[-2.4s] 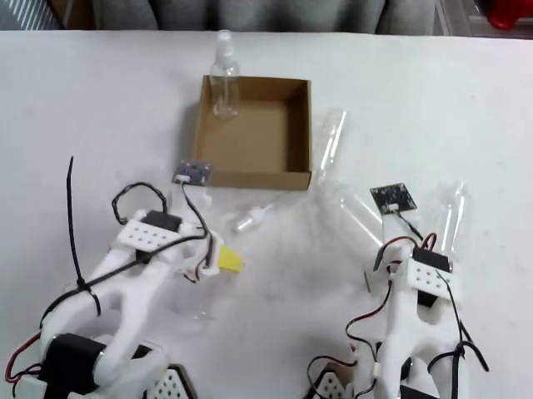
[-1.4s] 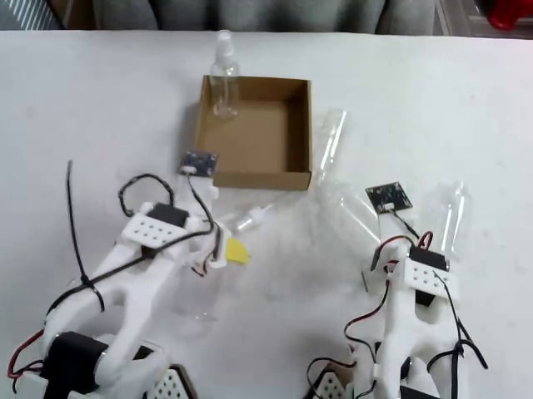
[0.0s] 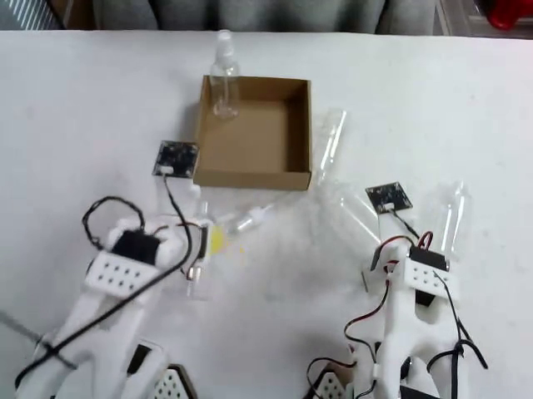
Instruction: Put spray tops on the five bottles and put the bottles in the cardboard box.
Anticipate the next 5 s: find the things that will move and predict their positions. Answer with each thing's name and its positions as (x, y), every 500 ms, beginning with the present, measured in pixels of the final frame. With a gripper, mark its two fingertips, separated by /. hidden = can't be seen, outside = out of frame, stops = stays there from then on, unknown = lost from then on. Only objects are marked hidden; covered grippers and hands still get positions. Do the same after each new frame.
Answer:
clear plastic bottle: (185, 251) (189, 210) (193, 179) (196, 187) (198, 195) (199, 196) (199, 196) (206, 202) stops
white spray top: hidden hidden hidden hidden hidden (268, 96) (250, 99) (253, 126) (256, 142) (245, 131) (226, 135)
left gripper: (170, 231)/(220, 239) (169, 190)/(218, 198) (170, 160)/(218, 166) (174, 168)/(221, 173) (178, 177)/(223, 181) (179, 179)/(224, 182) (179, 179)/(224, 182) (188, 180)/(234, 190) (190, 182)/(235, 193) stops
right gripper: (385, 267)/(400, 267) (385, 268)/(400, 268) (380, 259)/(396, 259) (356, 214)/(376, 211) (333, 169)/(355, 163) (267, 110)/(295, 98) (231, 103)/(268, 92) (236, 130)/(277, 121) (238, 144)/(280, 136) (229, 135)/(263, 126) (212, 139)/(240, 131)

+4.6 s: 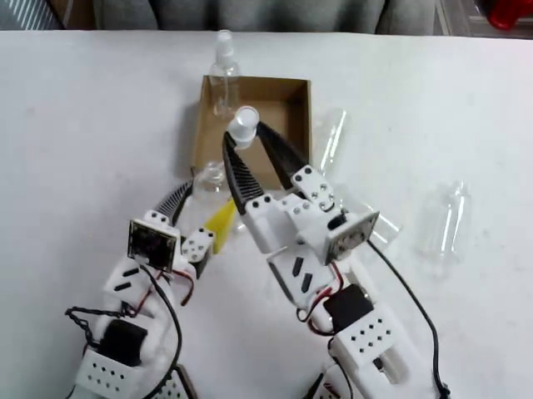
clear plastic bottle: (209, 204) (209, 204) (209, 204) (209, 204) (209, 204) (209, 204) (209, 206) (196, 196) (167, 182) (155, 162) (151, 145)
white spray top: (242, 128) (222, 136) (220, 141) (218, 146) (217, 149) (217, 149) (214, 152) (191, 142) (147, 130) (123, 113) (113, 94)
left gripper: (191, 182)/(236, 195) (191, 182)/(235, 195) (191, 182)/(235, 195) (191, 182)/(235, 195) (191, 182)/(236, 194) (191, 182)/(236, 193) (191, 182)/(236, 196) (174, 170)/(218, 180) (143, 163)/(186, 162) (128, 152)/(168, 142) (122, 136)/(162, 122)
right gripper: (227, 132)/(259, 122) (208, 141)/(235, 133) (216, 145)/(242, 135) (224, 149)/(249, 137) (230, 128)/(248, 119) (228, 103)/(235, 101) (227, 120)/(234, 119) (247, 127)/(254, 127) (232, 157)/(239, 156) (200, 199)/(208, 195) (176, 214)/(183, 209)

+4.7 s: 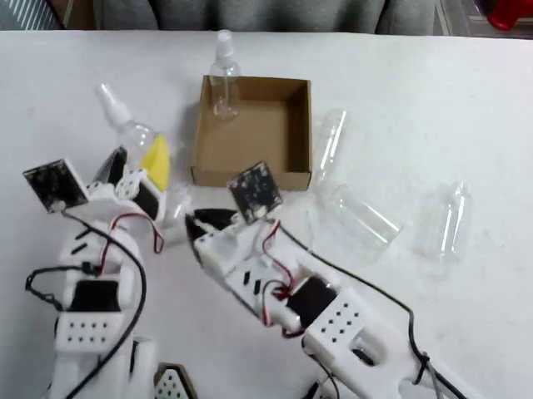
clear plastic bottle: (150, 155) (152, 139) (169, 133) (174, 147) (173, 140) (184, 126) (207, 114) (218, 108) (222, 111) stops
white spray top: (113, 106) (113, 85) (142, 74) (141, 93) (152, 87) (175, 74) (204, 63) (216, 58) (223, 62) stops
left gripper: (122, 147)/(161, 134) (122, 129)/(164, 114) (139, 118)/(183, 111) (143, 131)/(189, 126) (147, 119)/(195, 120) (162, 102)/(210, 108) (187, 93)/(230, 97) (198, 90)/(238, 93) (204, 92)/(243, 96) stops
right gripper: (187, 215)/(195, 211) (168, 213)/(175, 208) (166, 211)/(172, 206) (177, 202)/(185, 197) (185, 202)/(192, 196) (234, 170)/(241, 164) (309, 114)/(317, 111) (321, 104)/(328, 105) stops

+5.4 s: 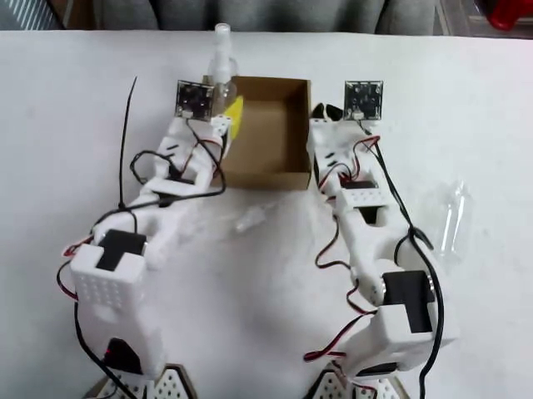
white spray top: (222, 63) (220, 64) (216, 66) (213, 71) (211, 76) stops
left gripper: (205, 92)/(242, 96) (203, 93)/(241, 97) (201, 94)/(239, 98) (198, 97)/(245, 108) (194, 103)/(254, 120) (187, 110)/(251, 118) (175, 126)/(241, 131) (135, 159)/(204, 155) (106, 191)/(173, 181) (111, 193)/(175, 185) (120, 194)/(144, 191)
right gripper: (321, 103)/(327, 105) (321, 103)/(327, 105) (321, 103)/(327, 105) (321, 103)/(327, 105) (321, 103)/(327, 105) (321, 103)/(327, 105) (319, 104)/(326, 106) (314, 110)/(321, 111) (321, 113)/(328, 115) (353, 132)/(363, 133) (361, 165)/(374, 162)

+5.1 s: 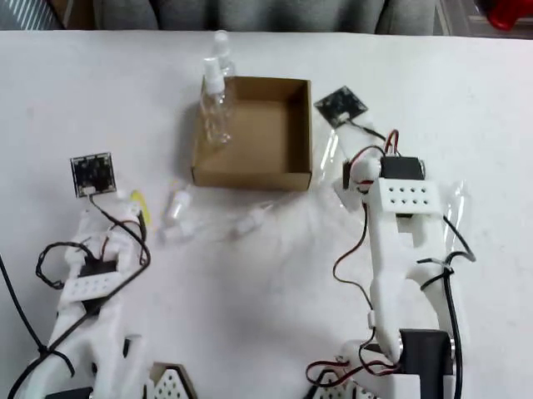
clear plastic bottle: (327, 146) (327, 146) (327, 146) (327, 146) (327, 146) (327, 146) (342, 146) (346, 150) (338, 157) (297, 248) (281, 298)
right gripper: (361, 173)/(375, 168) (361, 168)/(378, 160) (360, 163)/(382, 153) (352, 146)/(387, 140) (321, 137)/(365, 133) (314, 137)/(355, 137) (328, 137)/(362, 138) (332, 139)/(366, 139) (323, 144)/(360, 142) (281, 255)/(309, 231) (272, 313)/(287, 281)

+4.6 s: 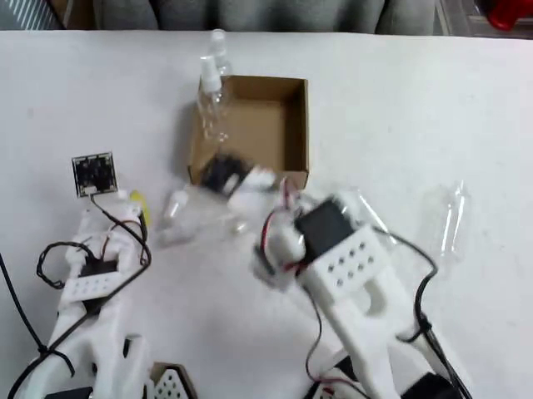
clear plastic bottle: (287, 271) (279, 305) (276, 306) stops
left gripper: (122, 195)/(136, 192) (122, 195)/(136, 192) (122, 195)/(136, 192) (122, 194)/(136, 191) (122, 194)/(136, 190) (172, 213)/(179, 222) (223, 232)/(222, 254) (255, 259)/(252, 298) (287, 287)/(282, 341) (276, 281)/(277, 320) (274, 283)/(276, 323)
right gripper: (272, 283)/(297, 254) (272, 321)/(285, 288) (268, 324)/(284, 285) (354, 303)/(373, 290) (439, 281)/(461, 295) (443, 287)/(464, 301) (446, 293)/(466, 306) (450, 295)/(470, 308) (454, 296)/(473, 310) (466, 299)/(485, 314) (508, 332)/(523, 352)

